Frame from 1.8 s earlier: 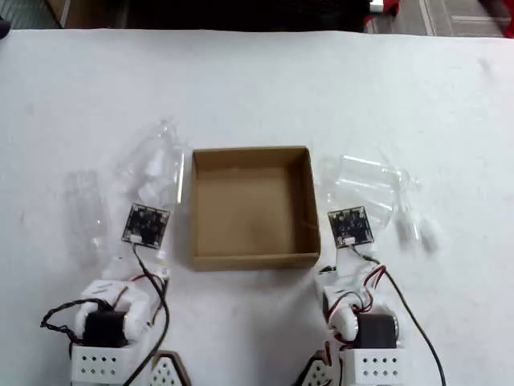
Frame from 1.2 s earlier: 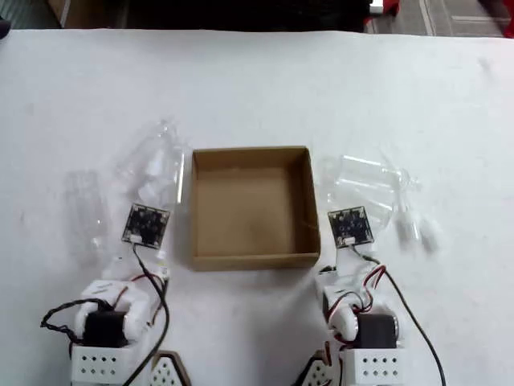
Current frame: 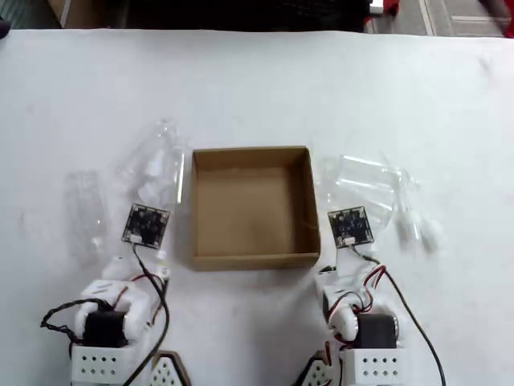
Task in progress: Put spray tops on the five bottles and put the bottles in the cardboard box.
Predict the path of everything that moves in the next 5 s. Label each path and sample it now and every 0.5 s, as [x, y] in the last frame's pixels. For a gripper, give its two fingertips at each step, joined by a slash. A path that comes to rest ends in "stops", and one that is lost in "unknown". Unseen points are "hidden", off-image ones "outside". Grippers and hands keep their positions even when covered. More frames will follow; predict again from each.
right gripper: [339, 261]/[346, 260] [339, 261]/[346, 260] [339, 261]/[346, 260] [339, 261]/[346, 260] [339, 261]/[346, 260] [339, 261]/[346, 260] [339, 261]/[346, 260] [330, 255]/[337, 253] [370, 235]/[377, 235] [366, 228]/[374, 228] [352, 221]/[359, 221]

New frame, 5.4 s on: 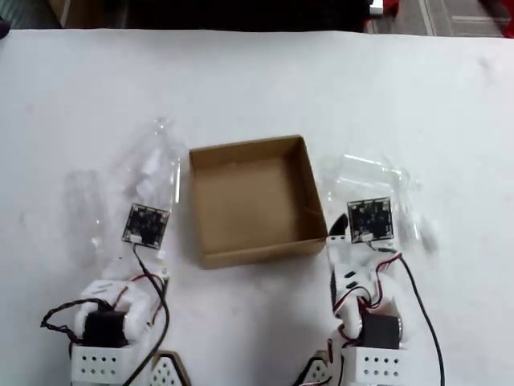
right gripper: [345, 213]/[352, 213] [321, 230]/[329, 228] [319, 240]/[326, 237] [332, 243]/[340, 241] [371, 235]/[379, 235] [378, 234]/[385, 234] [400, 232]/[407, 233] [399, 216]/[406, 218] [395, 180]/[402, 182] [402, 175]/[409, 178] [412, 192]/[418, 197]

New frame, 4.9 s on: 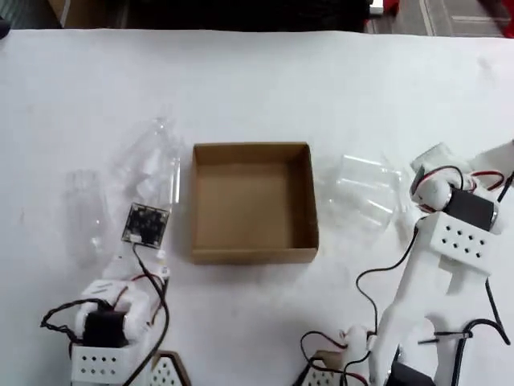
right gripper: [414, 191]/[421, 196] [400, 196]/[407, 198] [388, 200]/[397, 201] [387, 205]/[396, 206] [387, 209]/[395, 209] [387, 210]/[395, 210] [387, 211]/[395, 211] [388, 208]/[396, 208] [394, 194]/[402, 195] [399, 180]/[407, 182] [405, 183]/[413, 186]

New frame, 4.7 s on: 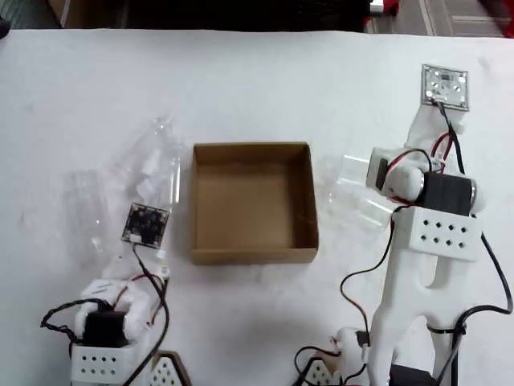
clear plastic bottle: [375, 175] [375, 175] [375, 175] [375, 175] [375, 175] [374, 175] [371, 174] [369, 173] [366, 173] stops
right gripper: [400, 180]/[408, 182] [408, 185]/[416, 188] [418, 187]/[423, 193] [405, 166]/[410, 172] [416, 166]/[422, 182] [410, 171]/[415, 191] [409, 173]/[418, 192] [408, 174]/[421, 193] [404, 179]/[425, 188] [401, 194]/[428, 187] [404, 200]/[427, 185]

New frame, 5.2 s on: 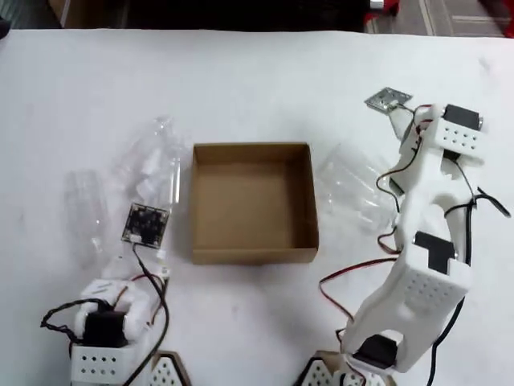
clear plastic bottle: [363, 173] [361, 173] [365, 165] [369, 158] [387, 139] [373, 139] [309, 170] [253, 199] [232, 225] [221, 233] [228, 215]
left gripper: [141, 254]/[149, 256] [141, 254]/[149, 256] [141, 254]/[149, 256] [141, 254]/[149, 256] [141, 252]/[149, 254] [143, 241]/[151, 244] [148, 216]/[157, 222] [155, 197]/[166, 207] [165, 199]/[183, 214] [172, 200]/[194, 217] [174, 201]/[198, 214]
right gripper: [404, 197]/[426, 181] [397, 203]/[410, 190] [398, 197]/[410, 185] [399, 190]/[410, 179] [417, 177]/[428, 166] [403, 179]/[414, 167] [343, 201]/[352, 188] [291, 223]/[298, 208] [271, 242]/[275, 227] [260, 249]/[264, 233] [264, 237]/[270, 222]

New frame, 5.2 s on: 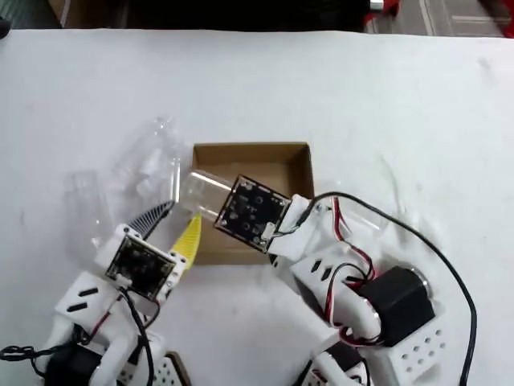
clear plastic bottle: [230, 207] [229, 214] [228, 221] [226, 228] [242, 213] [258, 197] [266, 182] [245, 169] [225, 158] [213, 162] [212, 163]
left gripper: [174, 201]/[199, 213] [174, 197]/[200, 209] [174, 194]/[201, 205] [173, 190]/[202, 201] [158, 187]/[187, 196] [143, 185]/[172, 192] [127, 183]/[155, 187] [104, 183]/[129, 180] [87, 183]/[109, 175] stops
right gripper: [265, 232]/[272, 217] [264, 238]/[271, 222] [263, 243]/[270, 227] [263, 248]/[269, 232] [263, 236]/[273, 221] [263, 224]/[276, 209] [259, 209]/[275, 195] [241, 187]/[255, 175] [226, 170]/[238, 160] [217, 174]/[229, 163] [216, 175]/[228, 164]

